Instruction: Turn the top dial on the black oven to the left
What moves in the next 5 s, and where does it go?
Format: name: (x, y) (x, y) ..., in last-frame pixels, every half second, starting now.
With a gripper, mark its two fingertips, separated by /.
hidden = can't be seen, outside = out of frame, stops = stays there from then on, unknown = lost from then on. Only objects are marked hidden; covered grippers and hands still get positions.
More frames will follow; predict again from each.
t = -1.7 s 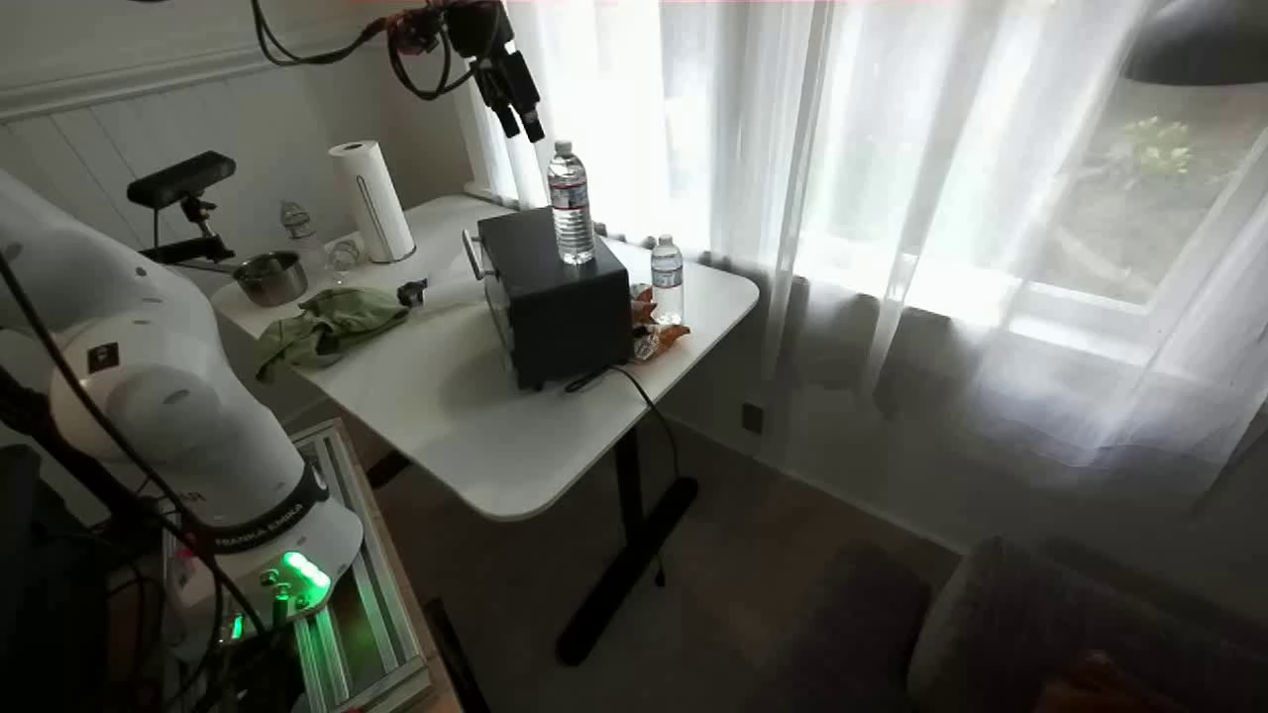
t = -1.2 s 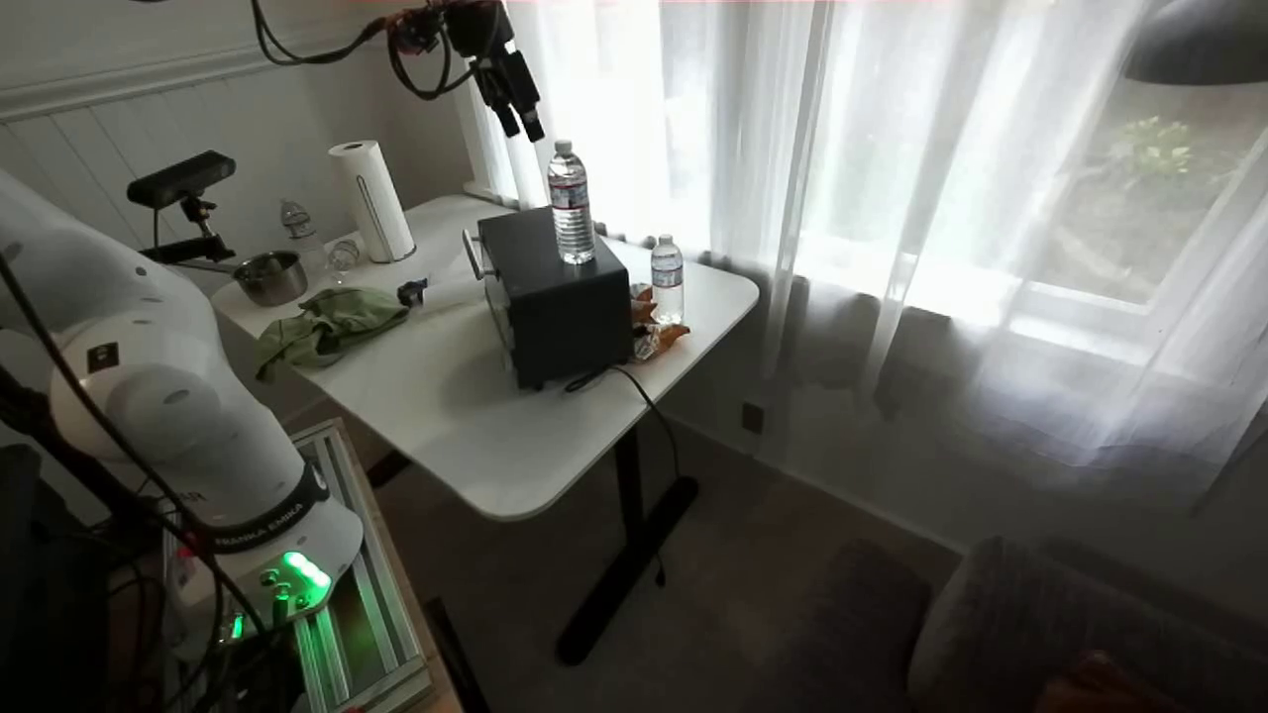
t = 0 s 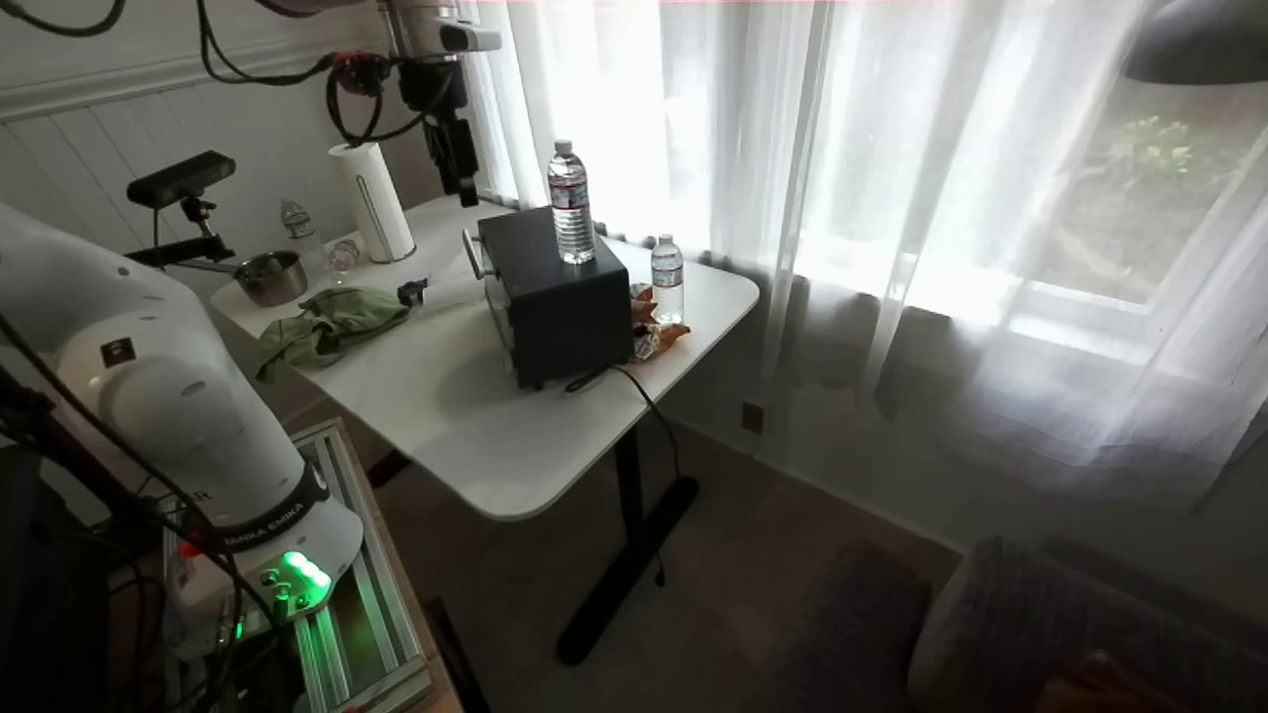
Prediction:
gripper: (471, 205)/(455, 194) (448, 269)/(437, 245) (466, 314)/(456, 281) (467, 314)/(457, 281) (480, 329)/(473, 294) (499, 347)/(492, 311) stops

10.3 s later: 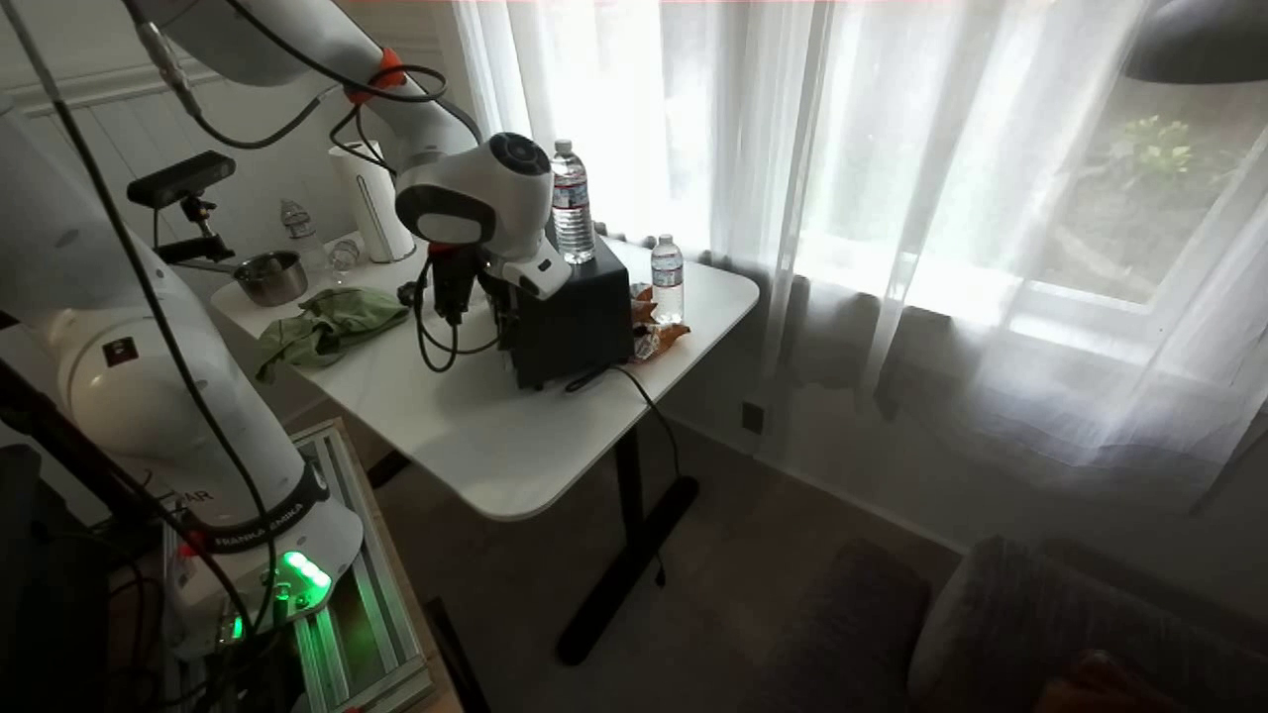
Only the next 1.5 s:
gripper: (503, 348)/(497, 307) (501, 320)/(490, 281) (482, 271)/(463, 243) (471, 211)/(448, 186)

